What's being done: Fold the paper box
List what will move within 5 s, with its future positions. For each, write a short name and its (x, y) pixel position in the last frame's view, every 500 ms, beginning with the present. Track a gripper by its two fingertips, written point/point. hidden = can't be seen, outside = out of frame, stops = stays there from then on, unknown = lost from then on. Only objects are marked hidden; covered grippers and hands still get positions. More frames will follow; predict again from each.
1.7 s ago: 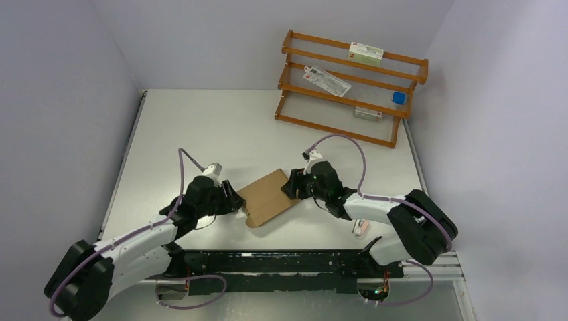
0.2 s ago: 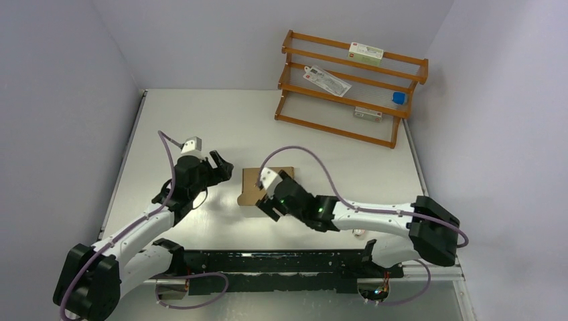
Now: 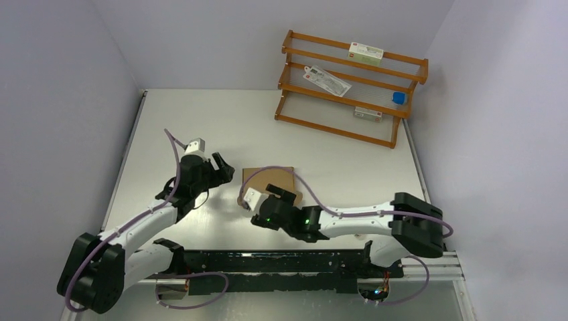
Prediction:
brown cardboard box: (269, 186) (269, 186) (268, 185) (261, 182) (257, 168) (251, 173) (253, 174) (255, 173) (256, 173) (255, 179) (255, 187)
robot's left gripper: (215, 173)/(233, 168) (221, 165)/(238, 160) (220, 157)/(237, 152) (205, 157)/(222, 150) (194, 166)/(211, 156) (197, 182)/(211, 172) (200, 187)/(214, 176) (208, 190)/(222, 178) (222, 195)/(234, 184) stops
robot's right gripper: (269, 211)/(278, 192) (273, 203)/(276, 192) (272, 195)/(272, 195) (264, 192)/(264, 192) (260, 181)/(260, 181) (255, 174)/(255, 173) (250, 188)/(253, 182) (253, 166)/(265, 151) (263, 155)/(276, 148) (268, 171)/(275, 169) (271, 180)/(275, 180)

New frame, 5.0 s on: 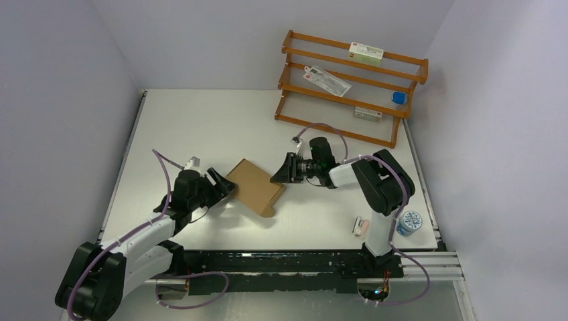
brown cardboard box: (255, 187) (254, 189) (253, 191) (252, 193) (251, 193) (251, 194) (251, 194) (253, 193) (264, 184) (269, 182) (273, 183)
robot's left gripper: (224, 193)/(236, 185) (230, 189)/(241, 180) (236, 176)/(244, 168) (235, 179)/(244, 170) (221, 184)/(234, 176) (219, 199)/(233, 191) (223, 197)/(236, 189) (226, 198)/(238, 191) (228, 191)/(240, 185) (232, 194)/(240, 189) (253, 192)/(259, 189)

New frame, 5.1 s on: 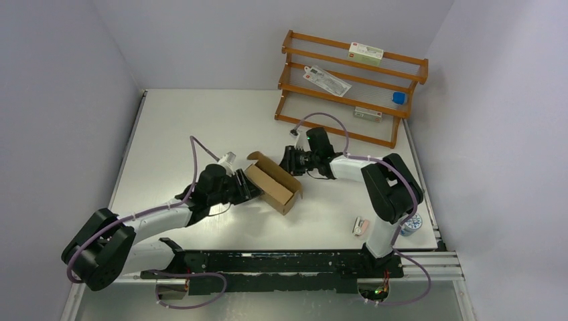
robot's left gripper: (257, 194)/(263, 192) (256, 195)/(262, 192) (255, 190)/(260, 188) (262, 192)/(266, 190) (253, 194)/(262, 190) (232, 170)/(254, 171) (217, 149)/(239, 156) (219, 155)/(237, 163) (223, 159)/(238, 167) (228, 167)/(238, 172) (235, 168)/(238, 170)
robot's right gripper: (273, 175)/(277, 174) (259, 176)/(263, 175) (264, 175)/(269, 174) (256, 178)/(260, 177) (266, 166)/(272, 164) (286, 146)/(296, 142) (301, 172)/(311, 168) (295, 188)/(303, 183) (292, 190)/(298, 186) stops

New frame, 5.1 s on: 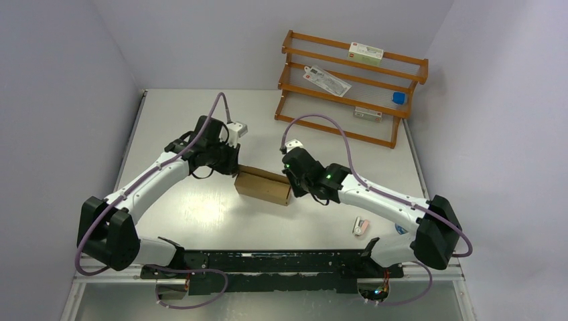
robot's left gripper: (237, 170)/(238, 170) (239, 175)/(239, 175) (240, 176)/(240, 176) (238, 179)/(239, 180) stops
robot's right gripper: (294, 186)/(295, 186) (294, 185)/(294, 185) (293, 183)/(293, 183) (292, 177)/(292, 177) stops

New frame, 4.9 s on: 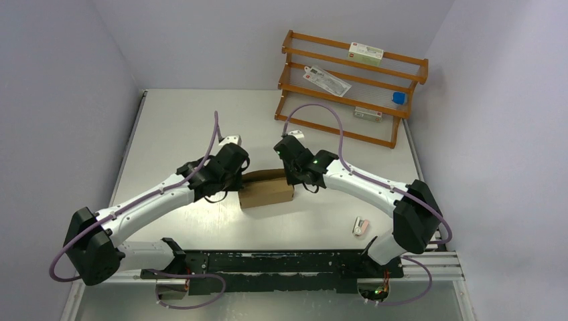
brown cardboard box: (265, 188) (264, 191) (264, 192) (265, 193) (266, 193) (267, 199) stops
robot's left gripper: (240, 182)/(240, 182) (239, 186)/(239, 186) (238, 187)/(239, 187) (238, 185)/(238, 185) (238, 186)/(238, 186) (241, 187)/(241, 187) (234, 191)/(242, 191) (225, 198)/(237, 197) (224, 190)/(240, 192) (227, 179)/(238, 182) (237, 179)/(245, 182)
robot's right gripper: (291, 177)/(291, 177) (289, 179)/(289, 179) (289, 181)/(289, 181) (281, 181)/(292, 179) (288, 165)/(301, 166) (290, 182)/(300, 182) (293, 188)/(304, 188) (289, 179)/(300, 178) (291, 177)/(304, 174) (298, 201)/(307, 197) (299, 203)/(303, 201)

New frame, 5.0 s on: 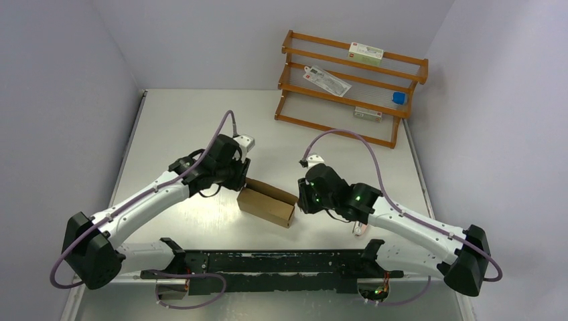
brown cardboard box: (267, 202) (266, 201) (264, 197) (264, 195) (260, 198) (261, 198) (264, 197) (265, 196) (270, 193) (271, 184) (270, 175)
robot's left gripper: (237, 179)/(245, 182) (242, 184)/(244, 185) (241, 182)/(241, 182) (238, 182)/(238, 182) (234, 184)/(235, 184) (234, 185)/(234, 185) (235, 186)/(235, 186) (236, 186)/(236, 186) (240, 188)/(241, 188) (246, 190)/(246, 190) (245, 190)/(245, 190)
robot's right gripper: (299, 203)/(303, 201) (300, 202)/(300, 201) (296, 191)/(296, 191) (291, 185)/(291, 185) (288, 187)/(288, 187) (283, 185)/(287, 184) (287, 182)/(300, 178) (274, 226)/(284, 221) (261, 213)/(271, 209) (251, 207)/(261, 203) (249, 203)/(260, 198)

